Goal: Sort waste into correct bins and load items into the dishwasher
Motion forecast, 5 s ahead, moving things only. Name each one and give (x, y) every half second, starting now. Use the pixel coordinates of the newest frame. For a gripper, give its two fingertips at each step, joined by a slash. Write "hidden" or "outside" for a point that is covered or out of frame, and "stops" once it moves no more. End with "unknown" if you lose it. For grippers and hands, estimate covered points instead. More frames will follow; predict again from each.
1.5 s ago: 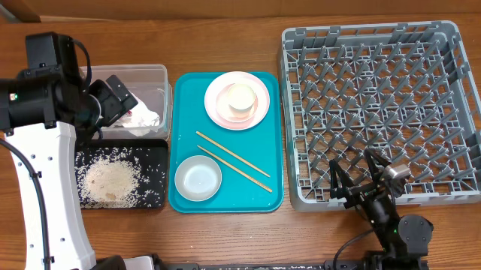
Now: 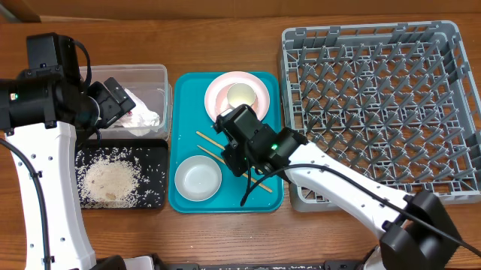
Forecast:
wooden chopstick: (233, 154) (233, 154) (233, 154) (233, 154) (233, 154) (233, 154) (233, 154) (233, 153) (231, 136) (238, 112) (263, 112)
robot's right gripper: (231, 154)/(232, 152) (233, 149)/(234, 147) (232, 151)/(235, 147) (230, 149)/(234, 145) (233, 155)/(240, 149) (234, 157)/(241, 150) (235, 157)/(239, 153) (236, 154)/(236, 154) (229, 140)/(229, 140) (268, 104)/(268, 104) (306, 103)/(306, 103)

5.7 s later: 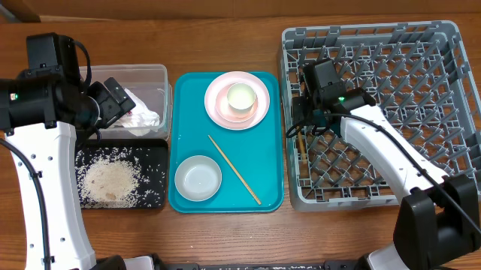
robot's right gripper: (300, 111)/(304, 111) (276, 113)/(283, 113) (247, 130)/(254, 128) (228, 149)/(236, 144) (229, 153)/(237, 148) (229, 152)/(237, 148) (225, 155)/(232, 151) (226, 160)/(234, 155) (224, 164)/(229, 160) stops

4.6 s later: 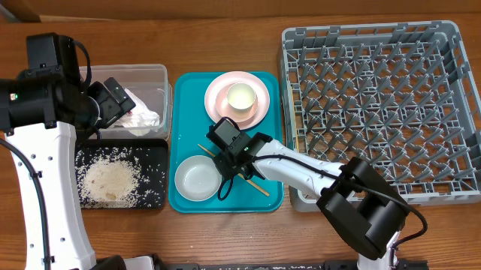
wooden chopstick: (234, 170) (234, 170) (237, 167) (237, 166) (237, 166) (237, 166) (237, 165) (238, 165) (240, 158) (245, 138) (298, 113)
robot's right gripper: (226, 162)/(230, 160) (225, 163)/(231, 158) (230, 157)/(236, 153) (230, 157)/(237, 152) (231, 157)/(237, 153) (233, 157)/(237, 154) (233, 156)/(236, 154) (234, 156)/(234, 155) (231, 153)/(231, 153) (239, 124)/(239, 124) (295, 99)/(296, 99)

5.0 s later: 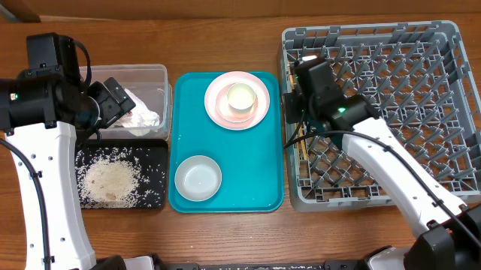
wooden chopstick: (298, 113) (300, 115) (301, 116) (300, 122) (298, 129) (296, 133) stops
robot's right gripper: (295, 99)/(296, 99) (297, 102)/(298, 102) (300, 103)/(300, 103) (300, 105)/(302, 105) (296, 106)/(306, 105) (293, 93)/(304, 90) (266, 63)/(279, 60) (222, 98)/(233, 91) (227, 105)/(237, 99) (229, 109)/(238, 103) (229, 109)/(239, 103)

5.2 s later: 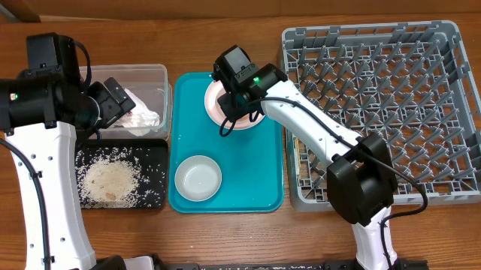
white cup: hidden hidden hidden hidden hidden (252, 56) (292, 51) (294, 57) (291, 58) (293, 56) (296, 56)
robot's right gripper: (229, 110)/(239, 104) (229, 110)/(239, 104) (232, 110)/(241, 104) (234, 109)/(240, 105) (235, 102)/(235, 102) (255, 54)/(256, 54) (309, 42)/(309, 42) (299, 54)/(299, 54) (297, 57)/(297, 57) (297, 64)/(298, 64) (298, 68)/(299, 68)

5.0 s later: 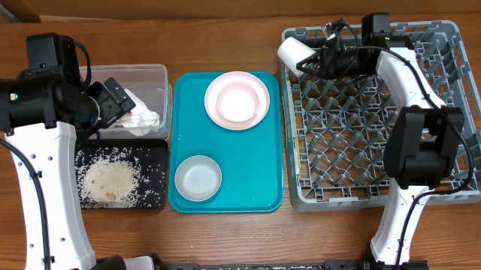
white cup: (296, 56) (297, 54) (289, 54) (290, 55) (291, 55) (290, 55) (291, 54) (298, 57) (300, 67) (300, 71) (300, 71)
robot's right gripper: (298, 68)/(299, 68) (300, 61)/(300, 61) (293, 62)/(293, 62) (297, 67)/(297, 67) (302, 66)/(302, 66) (295, 62)/(295, 62) (296, 65)/(296, 65) (300, 79)/(300, 79) (303, 86)/(304, 86) (325, 74)/(326, 74) (296, 76)/(300, 75)

